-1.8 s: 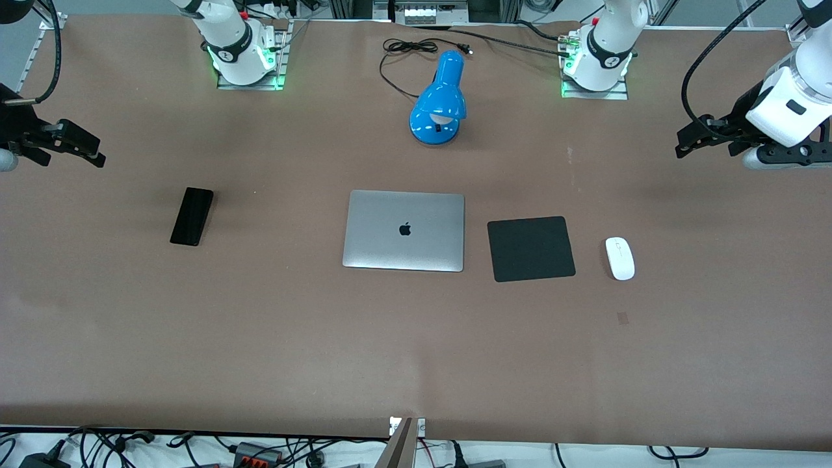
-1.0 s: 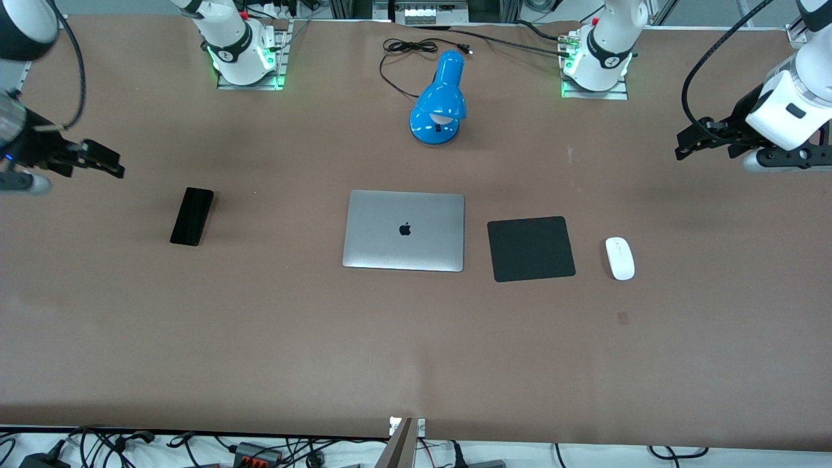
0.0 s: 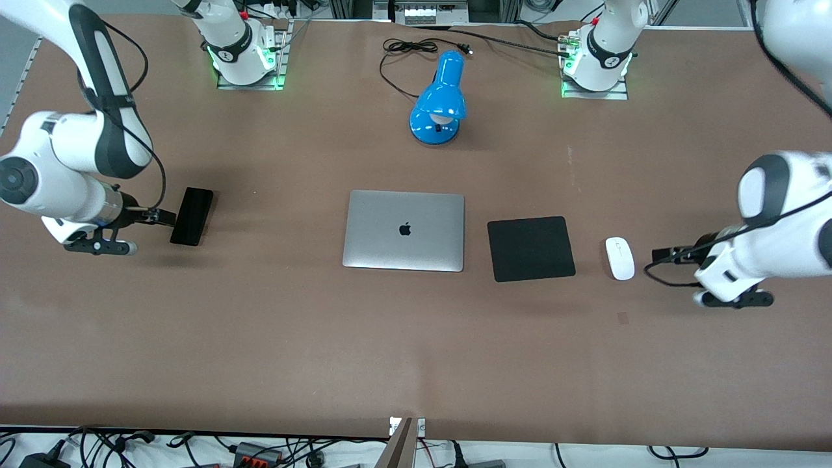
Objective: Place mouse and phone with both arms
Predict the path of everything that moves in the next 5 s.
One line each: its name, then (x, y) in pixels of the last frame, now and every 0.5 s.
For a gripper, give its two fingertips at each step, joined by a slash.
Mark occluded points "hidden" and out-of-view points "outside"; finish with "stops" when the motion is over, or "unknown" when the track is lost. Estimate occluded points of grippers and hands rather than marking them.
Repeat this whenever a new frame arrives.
black phone: (192, 216) (192, 216) (192, 216) (192, 216) (192, 216) (193, 217) (194, 217) (216, 227) (266, 232) (300, 235) (310, 236)
white computer mouse: (620, 257) (620, 257) (620, 257) (620, 257) (620, 257) (620, 257) (620, 257) (620, 257) (621, 257) (621, 257) (603, 253)
robot's left gripper: (653, 258)/(693, 258) (629, 277)/(664, 277) (621, 271)/(655, 272) (614, 269)/(647, 270) (611, 268)/(644, 269) (609, 267)/(642, 269) (608, 267)/(641, 269) (608, 267)/(640, 269) (611, 268)/(634, 269) stops
robot's right gripper: (136, 219)/(172, 223) (157, 220)/(190, 225) (172, 220)/(203, 226) (176, 220)/(206, 225) (178, 219)/(208, 224) (181, 219)/(208, 224) (182, 219)/(207, 224) (192, 232)/(219, 233) (254, 237)/(283, 237) (286, 240)/(313, 242) (303, 238)/(329, 242)

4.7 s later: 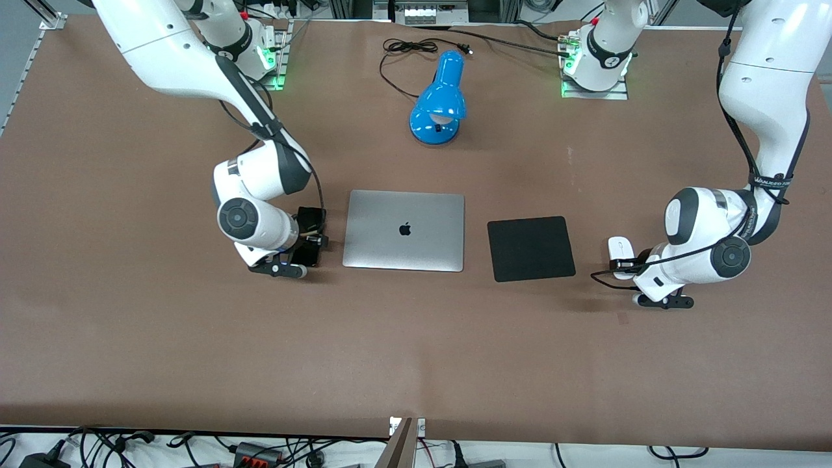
white computer mouse: (621, 257) (591, 250) (560, 242) (526, 236) (516, 236) (522, 240) (533, 247) stops
robot's left gripper: (612, 268)/(633, 269) (606, 265)/(627, 267) (566, 259)/(588, 260) (508, 244)/(530, 246) (505, 247)/(526, 249) (508, 248)/(530, 251) (524, 257)/(548, 259) (558, 247)/(597, 247) (699, 182)/(746, 175) (663, 162)/(715, 158) (685, 164)/(736, 158)
robot's right gripper: (293, 240)/(320, 243) (304, 238)/(330, 242) (302, 237)/(328, 241) (292, 241)/(325, 245) (224, 240)/(266, 243) (129, 244)/(174, 246) (39, 228)/(92, 228) (46, 207)/(98, 206) (62, 174)/(111, 173) stops

